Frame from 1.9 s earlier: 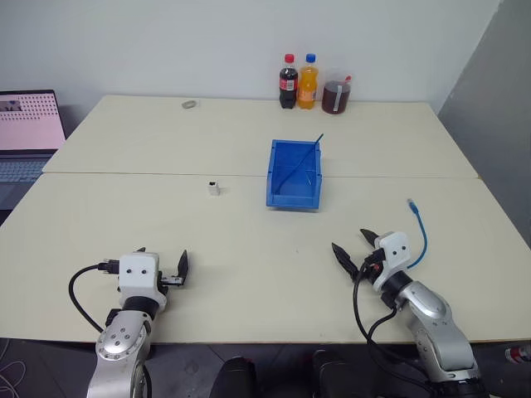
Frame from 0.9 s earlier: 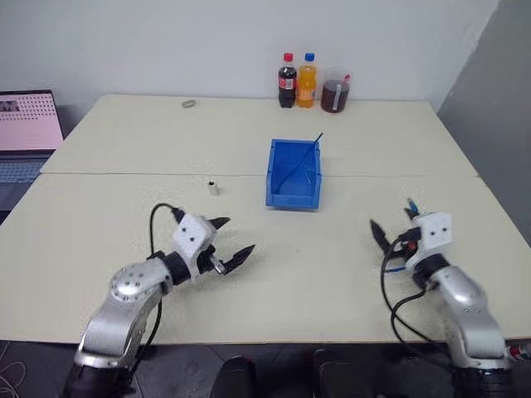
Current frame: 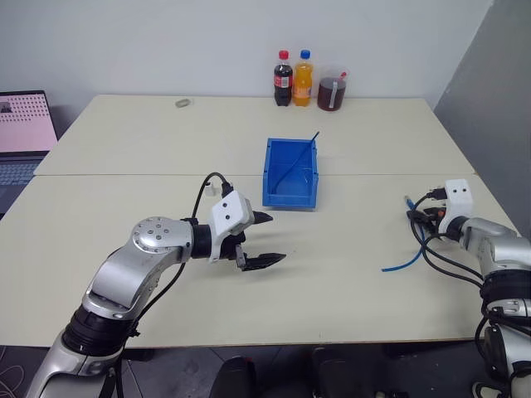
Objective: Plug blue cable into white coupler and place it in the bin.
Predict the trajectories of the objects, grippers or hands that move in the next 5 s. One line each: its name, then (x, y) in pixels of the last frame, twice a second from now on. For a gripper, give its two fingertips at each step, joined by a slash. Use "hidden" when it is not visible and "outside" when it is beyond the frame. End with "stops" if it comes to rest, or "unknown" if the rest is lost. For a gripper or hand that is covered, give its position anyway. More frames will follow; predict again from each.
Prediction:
blue ethernet cable: (424, 245) (423, 250) (357, 262) (309, 265) (305, 260) (309, 256) (312, 251) (315, 235) (328, 213) (340, 191) (345, 182)
left gripper: (273, 219)/(287, 255) (248, 234)/(263, 267) (209, 252)/(225, 283) (192, 258)/(208, 289) (216, 244)/(231, 273) (230, 247)/(241, 268) (245, 250)/(250, 263) (261, 246)/(263, 251) (265, 235)/(267, 240) (268, 224)/(271, 229) (270, 218)/(273, 224)
right gripper: (407, 214)/(415, 208) (397, 220)/(399, 217) (310, 246)/(312, 242) (258, 261)/(259, 252) (275, 280)/(272, 245) (282, 277)/(284, 241) (289, 273)/(296, 238) (294, 274)/(305, 239) (283, 253)/(296, 226) (272, 232)/(287, 214) (267, 220)/(275, 211)

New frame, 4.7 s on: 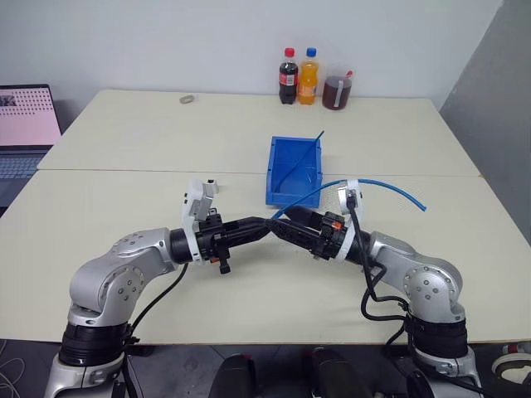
blue ethernet cable: (345, 182) (345, 182) (343, 183) (343, 184) (349, 181) (349, 181) (349, 181) (349, 181) (363, 183) (362, 207) (321, 214)
white coupler: (212, 186) (212, 186) (212, 186) (212, 186) (212, 186) (212, 186) (212, 186) hidden hidden (254, 260) (254, 260)
left gripper: (270, 220)/(272, 225) (271, 219)/(274, 225) (271, 222)/(276, 230) (258, 221)/(271, 238) (215, 219)/(240, 237) (197, 193)/(223, 200) (203, 188)/(226, 194) (209, 187)/(221, 188) (222, 210)/(231, 216) (257, 262)/(263, 270) (257, 263)/(264, 272)
right gripper: (267, 223)/(284, 209) (267, 219)/(272, 212) (267, 218)/(270, 214) (267, 219)/(270, 214) (276, 214)/(278, 209) (278, 211)/(280, 207) (278, 211)/(280, 207) (278, 211)/(280, 207) (287, 216)/(290, 211) (285, 249)/(288, 242) (258, 251)/(260, 243)

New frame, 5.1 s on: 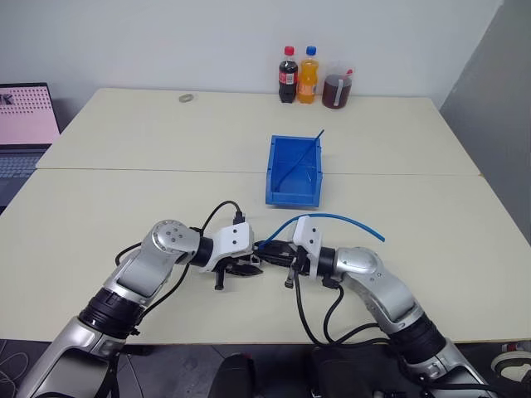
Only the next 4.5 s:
blue ethernet cable: (313, 216) (306, 219) (303, 219) (297, 217) (292, 215) (289, 213) (307, 190) (339, 112) (320, 146) (310, 152)
white coupler: (254, 260) hidden hidden hidden hidden hidden hidden (279, 169) (282, 183) (285, 184)
left gripper: (257, 263)/(264, 272) (256, 263)/(262, 272) (255, 264)/(261, 273) (254, 265)/(260, 274) (253, 266)/(260, 275) (249, 265)/(257, 277) (234, 243)/(244, 267) (223, 184)/(244, 212) (232, 175)/(254, 205) (213, 172)/(239, 197)
right gripper: (253, 251)/(255, 244) (249, 257)/(251, 249) (247, 260)/(250, 251) (246, 261)/(249, 252) (245, 263)/(248, 253) (245, 264)/(248, 255) (258, 239)/(260, 231) (281, 153)/(284, 148) (296, 163)/(300, 154) (341, 190)/(348, 163)

